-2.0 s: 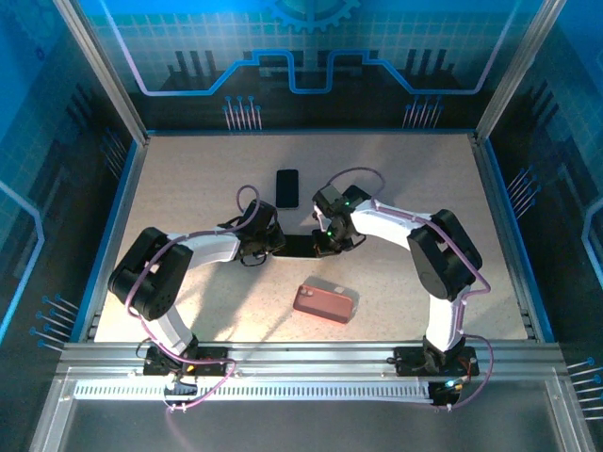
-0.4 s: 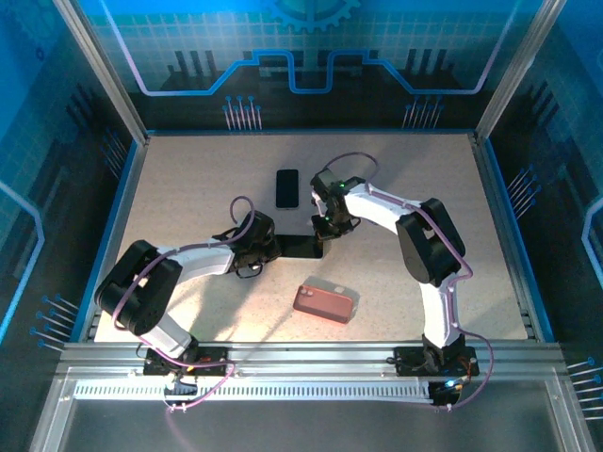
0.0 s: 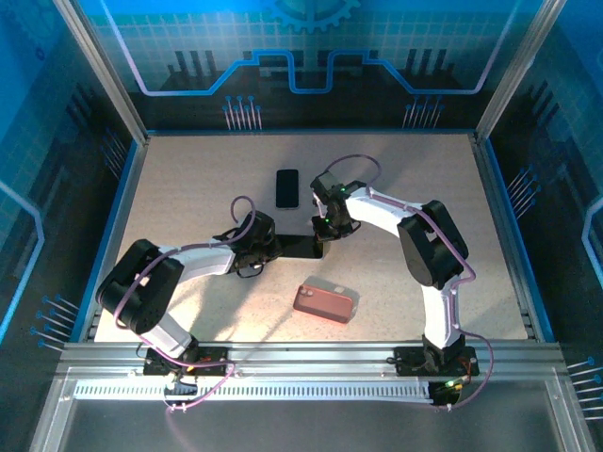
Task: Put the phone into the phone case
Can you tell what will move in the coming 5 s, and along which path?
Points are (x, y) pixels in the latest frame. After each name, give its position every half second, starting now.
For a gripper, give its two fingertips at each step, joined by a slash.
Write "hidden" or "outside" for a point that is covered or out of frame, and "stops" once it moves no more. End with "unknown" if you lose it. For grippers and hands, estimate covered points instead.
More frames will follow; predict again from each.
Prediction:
black phone with white edge: (298, 247) (298, 247) (299, 243) (301, 243) (302, 244) (305, 243) (311, 242) (316, 240) (318, 236) (316, 231) (316, 227)
robot's left gripper: (275, 250)/(277, 250) (276, 249)/(277, 249) (283, 240)/(284, 240) (289, 232)/(290, 232) (272, 250)/(273, 250) (280, 243)/(281, 243) (293, 231)/(294, 230) (302, 223)/(303, 223) (295, 233)/(296, 233) (280, 235)/(281, 235) (276, 240)/(277, 239)
robot's right gripper: (324, 244)/(325, 243) (323, 245)/(323, 245) (324, 244)/(325, 244) (326, 252)/(327, 253) (326, 254)/(327, 254) (327, 257)/(327, 257) (328, 259)/(329, 259) (329, 259)/(329, 259) (321, 268)/(322, 268) (317, 248)/(317, 248) (315, 233)/(315, 234)

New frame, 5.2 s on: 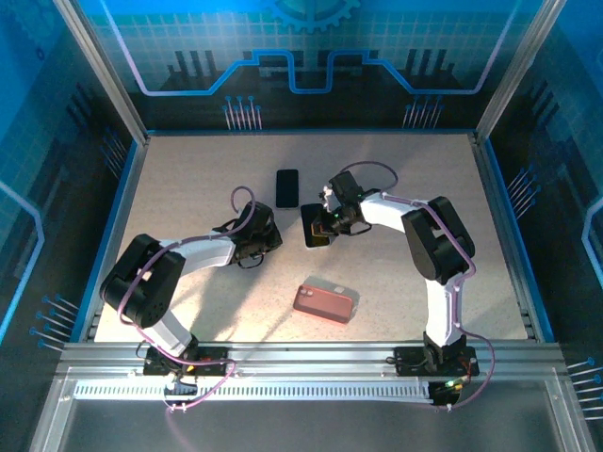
black phone with white edge: (316, 226) (313, 212) (311, 196) (309, 191) stops
robot's right gripper: (315, 233)/(315, 233) (314, 221)/(314, 221) (309, 204)/(310, 204) (307, 198)/(308, 198) (329, 182)/(342, 186) (370, 191)/(386, 197) (364, 202)/(381, 208) (353, 212)/(375, 217) (343, 208)/(369, 203) (346, 211)/(369, 205) (348, 210)/(366, 206)

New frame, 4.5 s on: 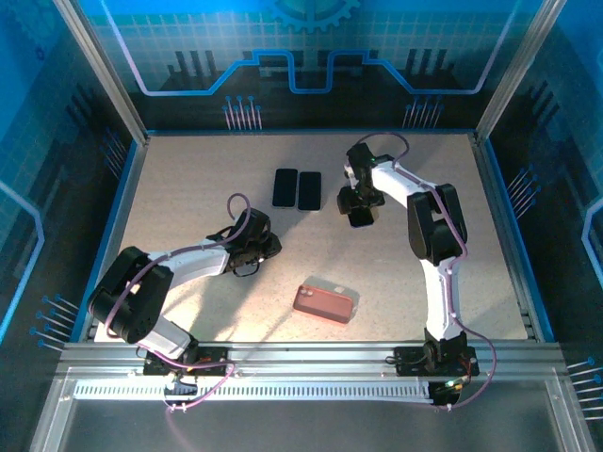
black phone with blue edge: (358, 206) (354, 210) (348, 216) (334, 230) (329, 229) (328, 230) (326, 231) (323, 227) (318, 218) (316, 202) (318, 198)
robot's left gripper: (270, 248)/(276, 245) (270, 248)/(276, 245) (285, 230)/(296, 225) (301, 223)/(311, 217) (306, 222)/(315, 216) (308, 220)/(315, 215) (313, 216)/(315, 215) (312, 217)/(313, 216) (304, 201)/(305, 200) (299, 189)/(300, 188) (302, 186)/(302, 184)
robot's right gripper: (346, 211)/(368, 205) (348, 211)/(366, 207) (339, 220)/(358, 215) (324, 234)/(342, 228) (320, 232)/(338, 227) (317, 234)/(335, 229) (315, 235)/(333, 231) (313, 238)/(336, 236) (329, 226)/(347, 234) (331, 209)/(342, 219) (331, 203)/(337, 211)

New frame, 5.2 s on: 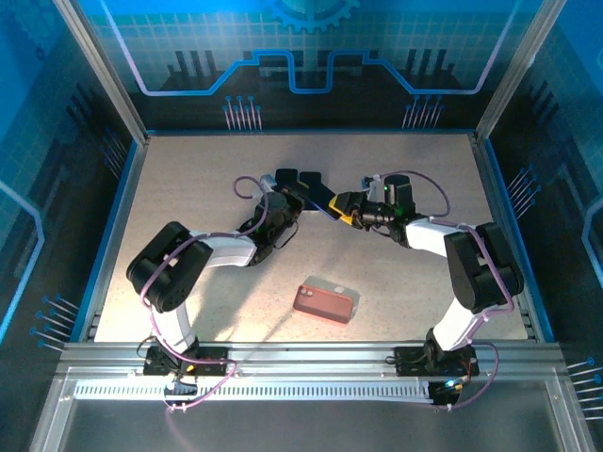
black phone with blue edge: (319, 199) (320, 196) (321, 198) (328, 213) (327, 241) (324, 272) (320, 295) (310, 280) (306, 275) stops
pink phone case: (323, 303) (323, 303) (323, 303) (323, 303) (323, 303) (323, 304) (321, 301) (313, 288) (309, 282) stops
robot's left gripper: (304, 187)/(305, 186) (301, 190)/(304, 184) (300, 200)/(304, 193) (283, 206)/(289, 200) (273, 249)/(278, 247) (276, 273)/(280, 272) (277, 279)/(280, 277) (276, 284)/(278, 283) (271, 285)/(272, 285) (273, 282)/(273, 282) (276, 281)/(276, 281)
robot's right gripper: (331, 204)/(336, 211) (332, 201)/(334, 205) (334, 202)/(334, 203) (342, 214)/(343, 215) (338, 266)/(339, 267) (340, 296)/(341, 297) (335, 292)/(336, 293) (324, 276)/(326, 277) (319, 271)/(320, 271) stops

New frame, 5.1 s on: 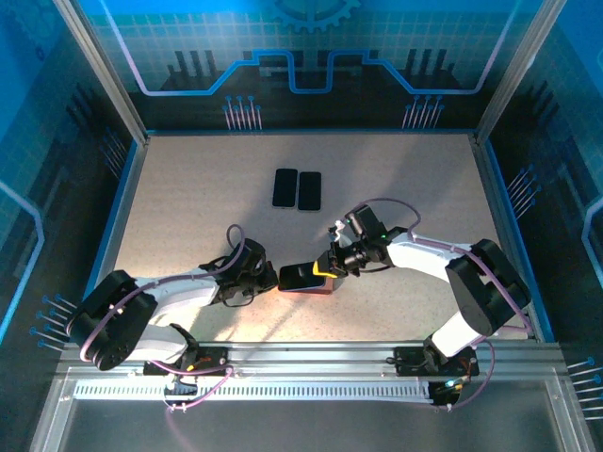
robot's right gripper: (316, 272)/(318, 273) (316, 273)/(318, 274) (316, 272)/(321, 273) (313, 268)/(326, 271) (310, 268)/(329, 271) (311, 269)/(332, 273) (309, 269)/(334, 273) (313, 264)/(334, 266) (335, 281)/(336, 281) (332, 285)/(333, 285) (330, 288)/(330, 288)

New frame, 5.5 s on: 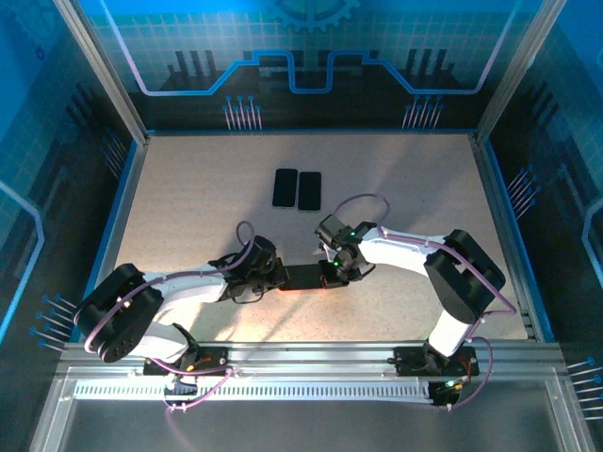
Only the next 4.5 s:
robot's left gripper: (285, 277)/(285, 277) (285, 276)/(285, 276) (284, 276)/(284, 276) (283, 276)/(283, 276) (283, 276)/(283, 276) (283, 276)/(283, 276) (280, 278)/(281, 278) (285, 290)/(285, 290) (298, 294)/(299, 294) (299, 294)/(299, 294)
robot's right gripper: (330, 290)/(331, 290) (330, 285)/(330, 285) (327, 254)/(328, 254) (329, 260)/(330, 260) (332, 266)/(332, 266) stops

